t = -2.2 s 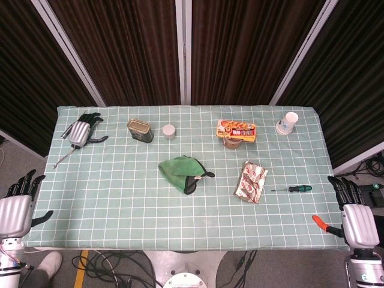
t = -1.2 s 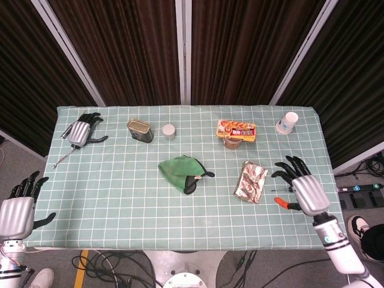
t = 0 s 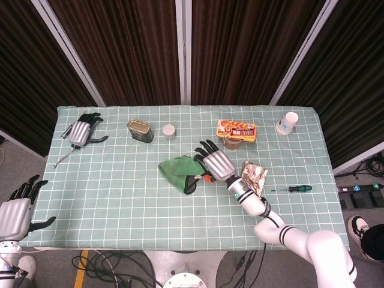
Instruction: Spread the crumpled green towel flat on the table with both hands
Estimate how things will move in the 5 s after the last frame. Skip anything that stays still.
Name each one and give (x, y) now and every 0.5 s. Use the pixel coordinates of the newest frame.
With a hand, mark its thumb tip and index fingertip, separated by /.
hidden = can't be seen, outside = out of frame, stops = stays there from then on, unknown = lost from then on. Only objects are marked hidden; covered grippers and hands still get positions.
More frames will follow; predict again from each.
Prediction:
green towel with black trim: (182, 173) (182, 173) (181, 173) (181, 172) (182, 168) (178, 165) (171, 164) (162, 164) (156, 162) (154, 161) (149, 161)
left robot hand: (55, 218)/(47, 181) (55, 217)/(48, 180) (57, 215)/(50, 179) (68, 206)/(64, 170) (99, 185)/(100, 152) (109, 181)/(109, 150) (119, 178)/(116, 153) (133, 173)/(127, 156) (142, 174)/(136, 157) (145, 177)/(138, 159) (148, 179)/(137, 158)
right robot hand: (203, 176)/(196, 160) (200, 172)/(195, 163) (198, 170)/(194, 163) (191, 166)/(185, 159) (183, 150)/(177, 142) (173, 150)/(167, 142) (156, 150)/(149, 142) (137, 143)/(131, 135) (132, 139)/(126, 129) (129, 139)/(122, 129) (128, 138)/(121, 129)

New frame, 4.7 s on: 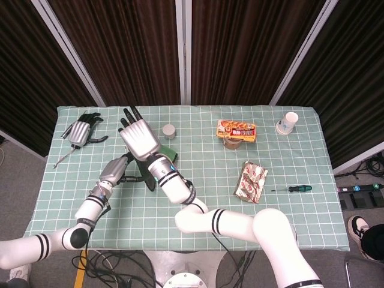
green towel with black trim: (153, 161) (147, 161) (142, 160) (140, 160) (139, 160) (142, 162) (141, 145) (144, 156) (150, 175) (155, 186) (160, 193)
left robot hand: (146, 178)/(138, 158) (149, 179)/(137, 158) (146, 183)/(134, 159) (140, 180)/(131, 160) (125, 184)/(124, 164) (110, 177)/(113, 158) (106, 155)/(107, 140) (111, 167)/(113, 153) (122, 196)/(126, 175) (131, 211)/(133, 184) (131, 211)/(131, 184)
right robot hand: (127, 140)/(120, 131) (130, 137)/(122, 127) (132, 139)/(125, 130) (135, 140)/(129, 130) (141, 139)/(135, 129) (158, 149)/(151, 133) (175, 141)/(167, 126) (184, 157)/(178, 146) (188, 182)/(181, 174) (192, 199)/(186, 193) (200, 213)/(192, 201)

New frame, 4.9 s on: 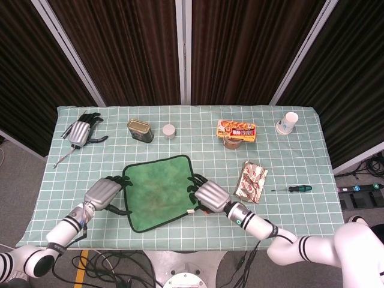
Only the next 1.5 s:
left robot hand: (131, 212)/(132, 185) (128, 206)/(128, 179) (96, 203)/(92, 173) (70, 200)/(64, 168)
right robot hand: (199, 208)/(193, 202) (203, 232)/(188, 199) (253, 213)/(248, 180) (293, 197)/(295, 166)

